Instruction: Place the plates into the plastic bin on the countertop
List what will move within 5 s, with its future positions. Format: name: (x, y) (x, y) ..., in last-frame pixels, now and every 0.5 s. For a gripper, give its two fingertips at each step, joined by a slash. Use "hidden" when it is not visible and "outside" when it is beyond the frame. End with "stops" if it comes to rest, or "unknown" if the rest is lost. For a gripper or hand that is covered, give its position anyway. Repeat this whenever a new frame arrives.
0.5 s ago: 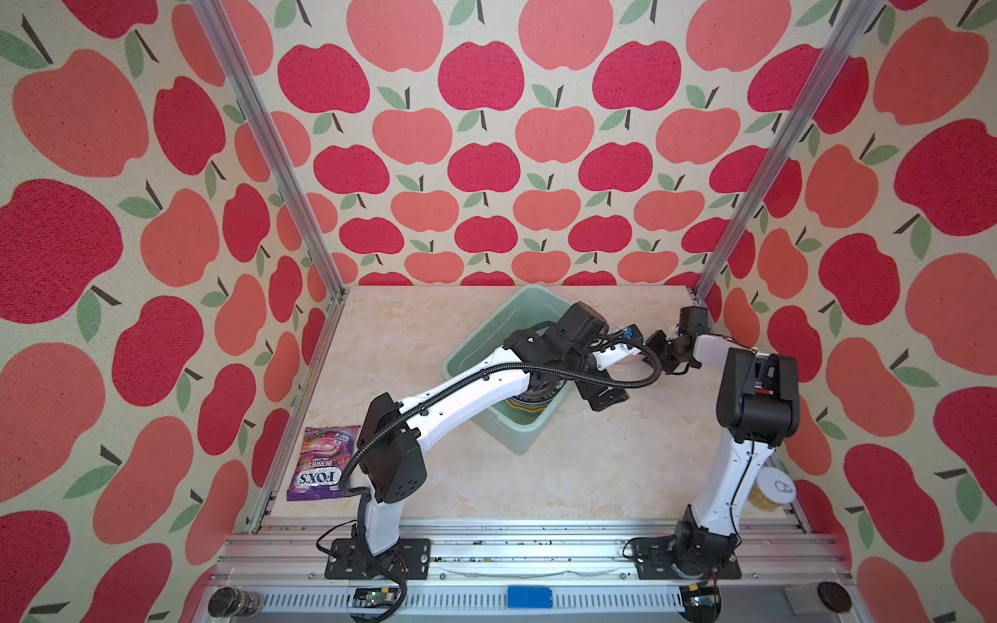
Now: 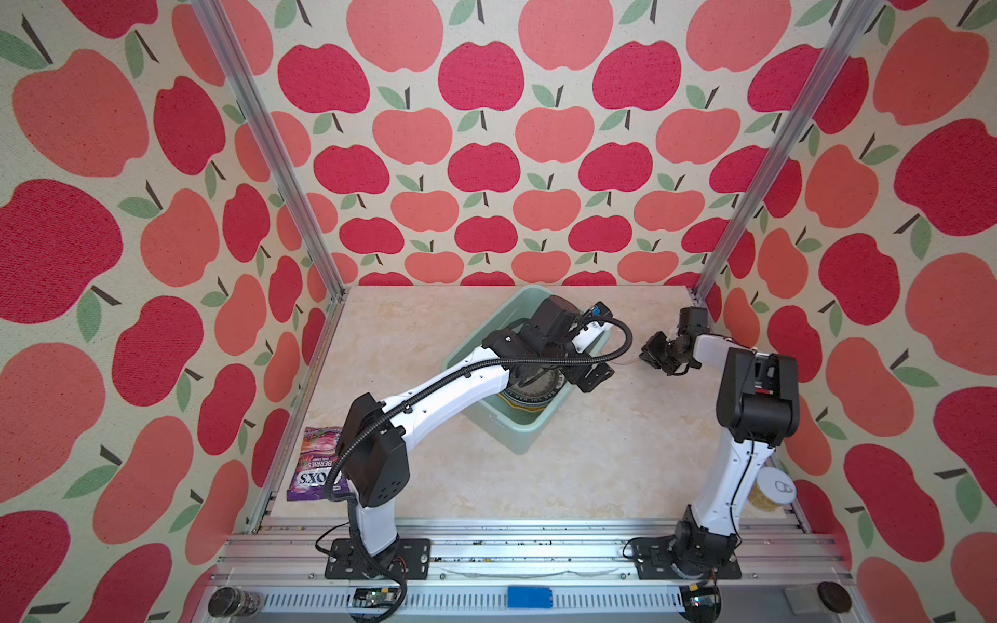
clear glass plate: (625, 346) (639, 331) (654, 316) (609, 308) (559, 312) (551, 310) (549, 312) (537, 322) (526, 345) (531, 368) (530, 371)
robot's left gripper: (584, 343)/(613, 373) (573, 329)/(605, 354) (546, 311)/(584, 330) (525, 335)/(558, 334) (518, 337)/(539, 330) (521, 326)/(529, 321) (518, 327)/(519, 326) (505, 333)/(506, 332) (502, 361)/(503, 359) (511, 379)/(511, 378) (508, 385)/(509, 384)
robot's right gripper: (641, 355)/(642, 357) (648, 351)/(649, 352) (681, 334)/(682, 336) (636, 320)/(637, 321) (591, 327)/(592, 328) (582, 326)/(583, 327) (579, 324)/(581, 325) (577, 315)/(592, 329) (613, 300)/(627, 317) (621, 310)/(634, 326) (625, 312)/(638, 329)

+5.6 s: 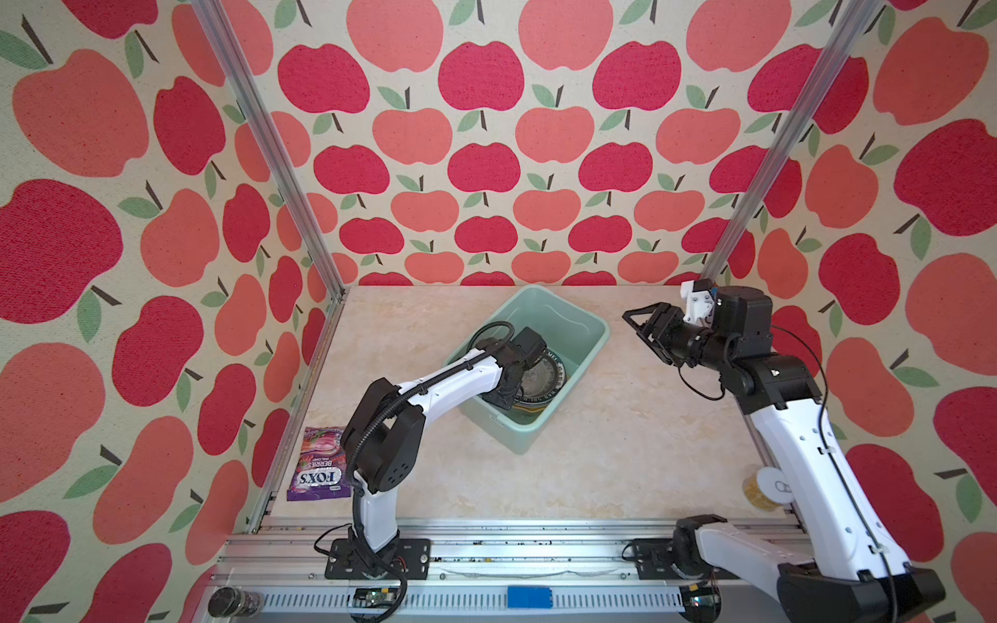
robot's left gripper: (504, 392)/(504, 391) (506, 393)/(507, 389) (507, 397)/(514, 383) (499, 377)/(523, 351) (502, 359)/(541, 361) (478, 315)/(522, 325) (404, 324)/(450, 322) (315, 391)/(358, 371) (342, 394)/(380, 379) (376, 373)/(412, 370) (368, 377)/(404, 372)
robot's right gripper: (625, 315)/(638, 331) (624, 315)/(637, 331) (623, 316)/(637, 332) (623, 316)/(636, 332) (622, 316)/(635, 333) (629, 305)/(652, 316) (675, 319)/(717, 323) (670, 367)/(717, 368) (646, 380)/(685, 382) (634, 377)/(671, 376) (633, 372)/(670, 371)

